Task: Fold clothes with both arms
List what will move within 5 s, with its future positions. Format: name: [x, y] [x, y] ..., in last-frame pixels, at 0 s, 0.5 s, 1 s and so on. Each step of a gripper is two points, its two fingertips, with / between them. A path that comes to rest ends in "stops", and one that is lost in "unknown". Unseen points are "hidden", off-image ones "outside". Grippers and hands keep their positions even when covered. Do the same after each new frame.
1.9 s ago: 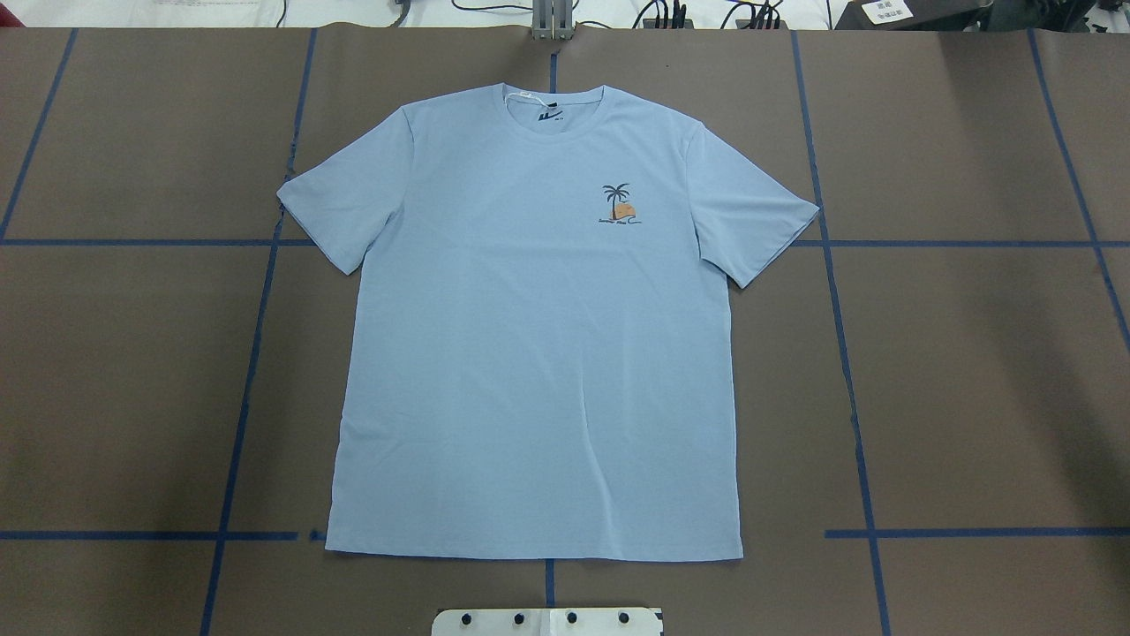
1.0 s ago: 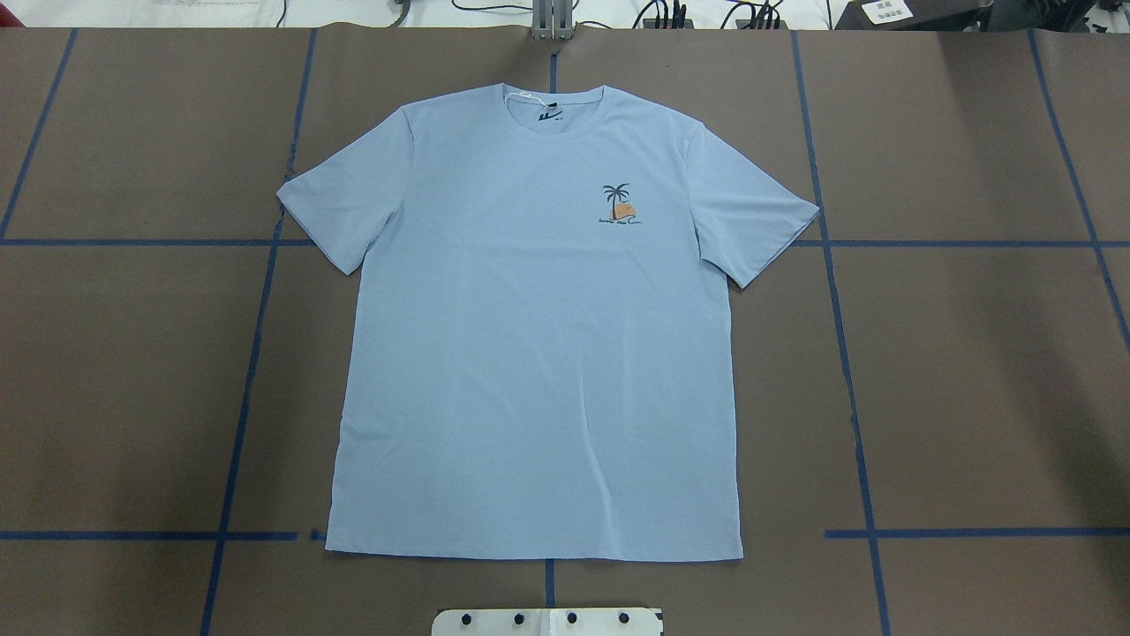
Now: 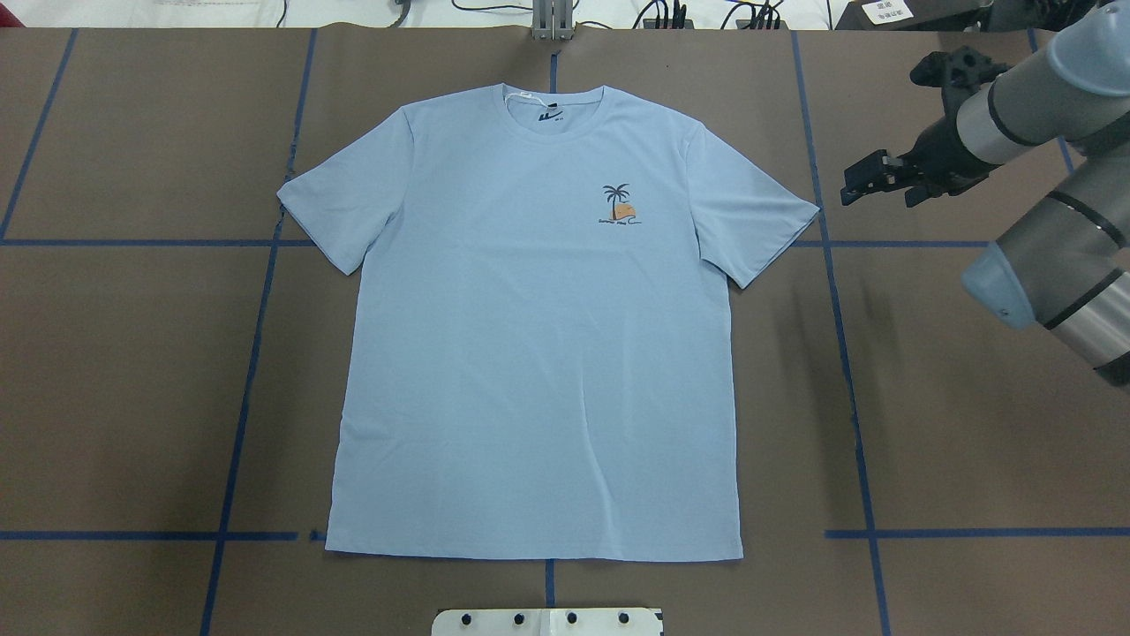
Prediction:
robot's left gripper: outside outside outside outside outside outside outside outside outside outside [73, 148]/[120, 146]
robot's right gripper: [845, 199]/[904, 201] [810, 190]/[868, 195] [798, 196]/[853, 200] [793, 214]/[838, 216] [791, 217]/[829, 219] [803, 217]/[811, 217] [752, 195]/[753, 195] [656, 190]/[656, 190] [599, 197]/[613, 199] [556, 186]/[610, 197] [621, 176]/[681, 197]

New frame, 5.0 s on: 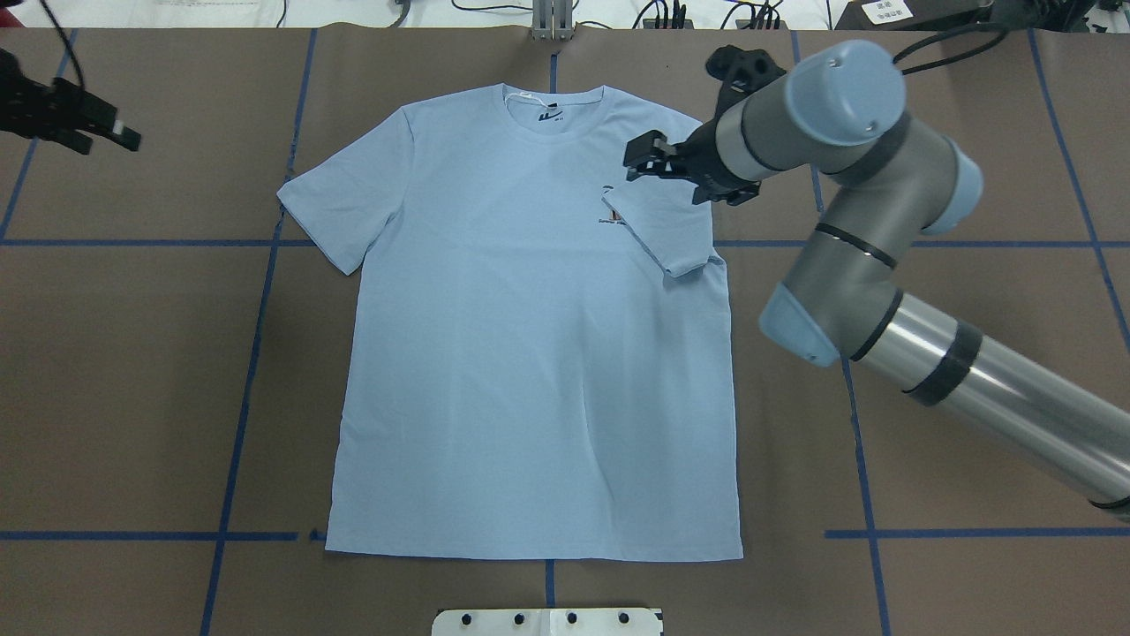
robot's left gripper: [90, 150]/[137, 148] [238, 180]/[290, 178] [262, 194]/[304, 193] [291, 187]/[311, 186] [322, 173]/[322, 173] [406, 192]/[407, 192] [448, 180]/[448, 180] [458, 183]/[483, 173] [430, 247]/[475, 232] [375, 298]/[424, 281] [371, 300]/[420, 281]
robot's right gripper: [631, 175]/[691, 197] [735, 187]/[793, 213] [754, 191]/[812, 216] [759, 188]/[818, 213] [762, 187]/[820, 212] [765, 176]/[823, 202] [770, 175]/[828, 201] [757, 177]/[815, 205] [704, 283]/[765, 319] [706, 464]/[772, 500] [716, 532]/[771, 567]

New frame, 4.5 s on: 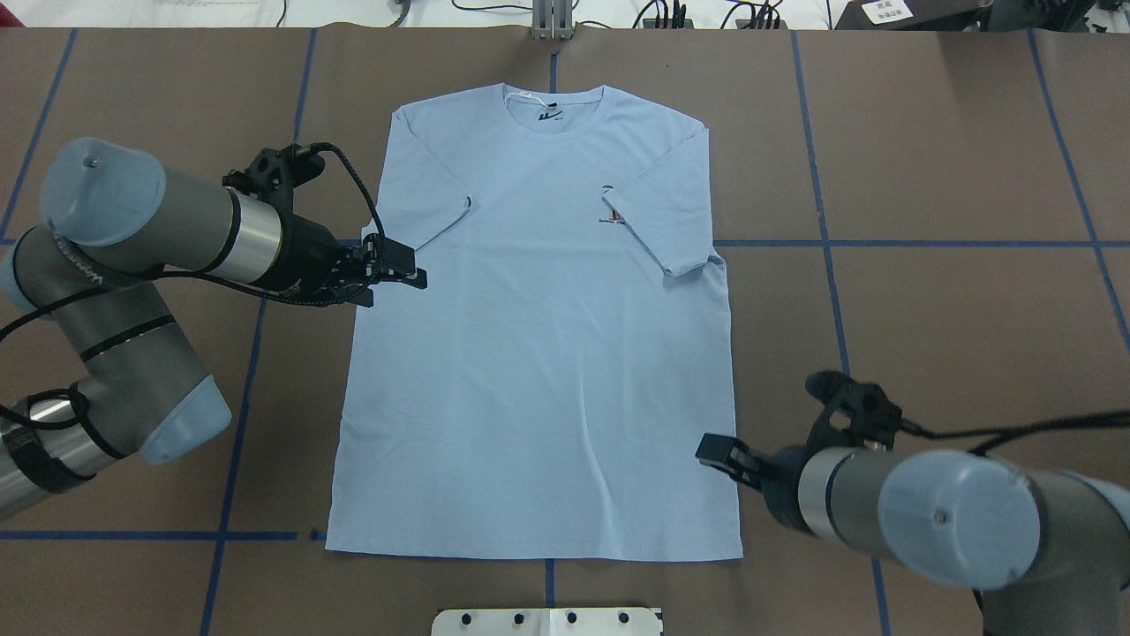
robot's left gripper: [376, 297]/[425, 280] [371, 300]/[420, 281] [366, 302]/[415, 282] [363, 303]/[413, 283] [361, 303]/[412, 283] [365, 357]/[420, 327] [325, 481]/[385, 451] [313, 531]/[370, 508] [314, 541]/[359, 523] [336, 547]/[339, 546] [346, 566]/[347, 566]
robot's right gripper: [706, 451]/[771, 487] [716, 531]/[771, 566] [712, 537]/[765, 570] [718, 542]/[749, 562] [732, 550]/[732, 550] [727, 545]/[727, 545] [731, 540]/[731, 541] [734, 541]/[734, 541] stops

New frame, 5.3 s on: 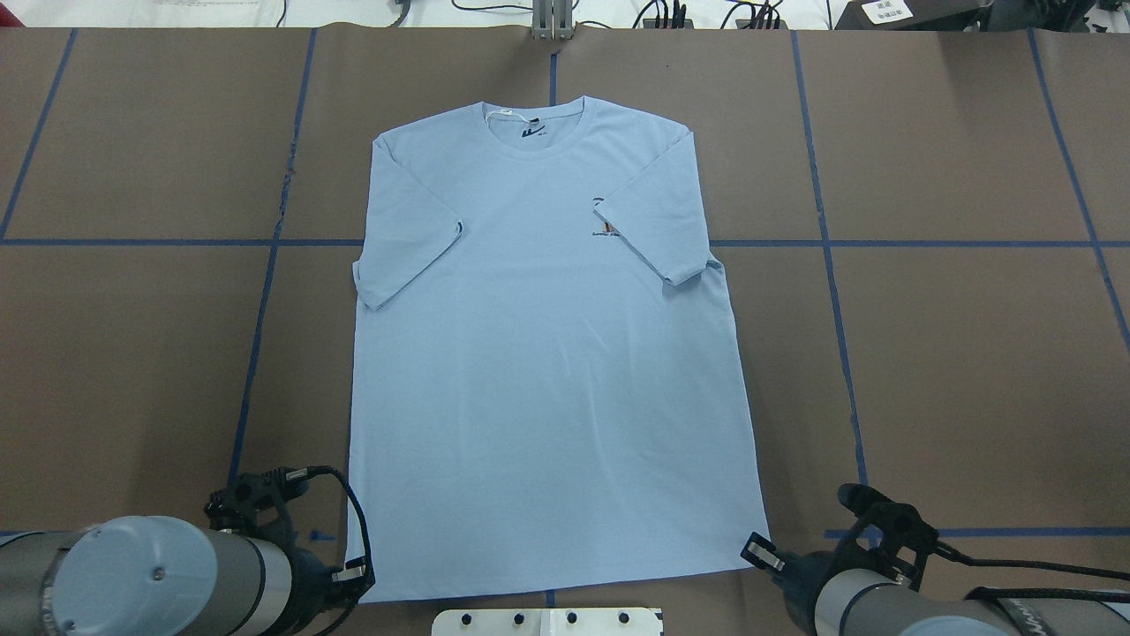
light blue T-shirt: [546, 359] [543, 323] [539, 273] [532, 248] [531, 238] [528, 224] stops
robot's left gripper: [352, 603]/[353, 603] [360, 463]/[361, 463] [353, 292]/[354, 292] [345, 202]/[346, 202] [352, 169]/[352, 169] [355, 161]/[356, 161] [353, 152]/[354, 152] [353, 149]/[355, 149] [340, 147]/[364, 140] [347, 146]/[374, 136] [343, 142]/[370, 132]
robot's right gripper: [774, 560]/[774, 560] [750, 456]/[750, 456] [729, 281]/[730, 282] [717, 203]/[717, 203] [688, 167]/[689, 168] [685, 139]/[685, 139] [689, 121]/[690, 121] [692, 123]/[692, 123] [662, 108]/[689, 121] [682, 193]/[719, 214] [693, 263]/[734, 289]

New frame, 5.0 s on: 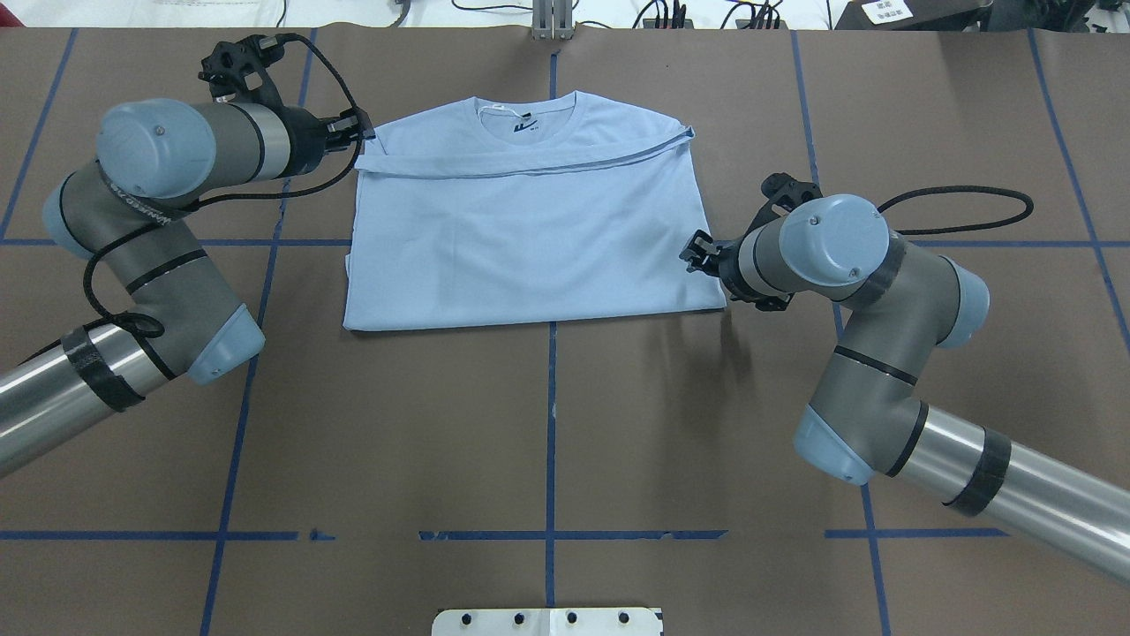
light blue T-shirt: [530, 216] [530, 216] [530, 216] [550, 237] [620, 343] [660, 436] [667, 452] [667, 452] [667, 452] [663, 449] [645, 435]
robot's left gripper: [343, 142]/[370, 131] [342, 142]/[369, 131] [341, 142]/[368, 131] [346, 141]/[372, 129] [357, 164]/[383, 150] [395, 250]/[420, 231] [417, 379]/[447, 356] [424, 440]/[457, 418] [431, 434]/[458, 415] [434, 417]/[450, 405] [419, 364]/[420, 363]
robot's right gripper: [693, 265]/[734, 291] [702, 281]/[736, 303] [716, 292]/[717, 292] [751, 353]/[752, 354] [781, 550]/[782, 550] outside [743, 605]/outside [737, 441]/[802, 494] [733, 421]/[796, 472] stops

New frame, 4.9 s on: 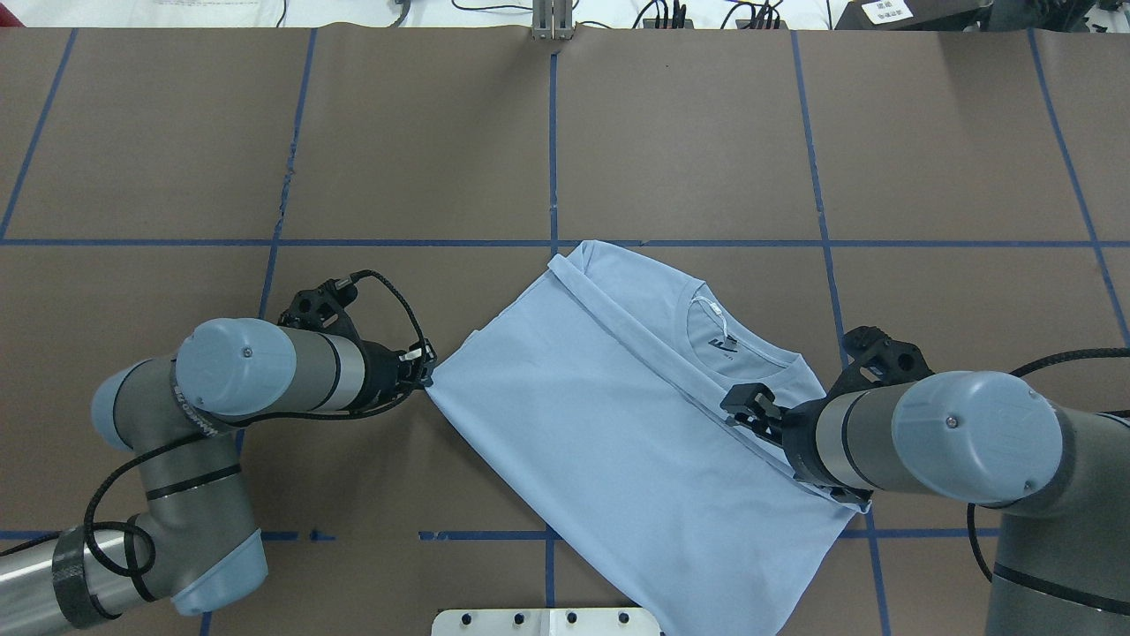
light blue T-shirt: [655, 442] [611, 408] [583, 365] [555, 323] [547, 308] stops
robot's left gripper: [426, 377]/[427, 377] [406, 287]/[407, 286] [421, 169]/[422, 168] [445, 134]/[446, 134] [443, 127]/[444, 127] [428, 121]/[446, 111] [409, 140]/[437, 124] [405, 144]/[434, 128] stops
robot's right gripper: [733, 420]/[796, 470] [725, 406]/[786, 457] [697, 385]/[757, 437] [677, 358]/[735, 411] [665, 338]/[721, 390] [649, 343]/[708, 388] [614, 377]/[679, 393] [618, 428]/[639, 425] [615, 436]/[633, 431] stops

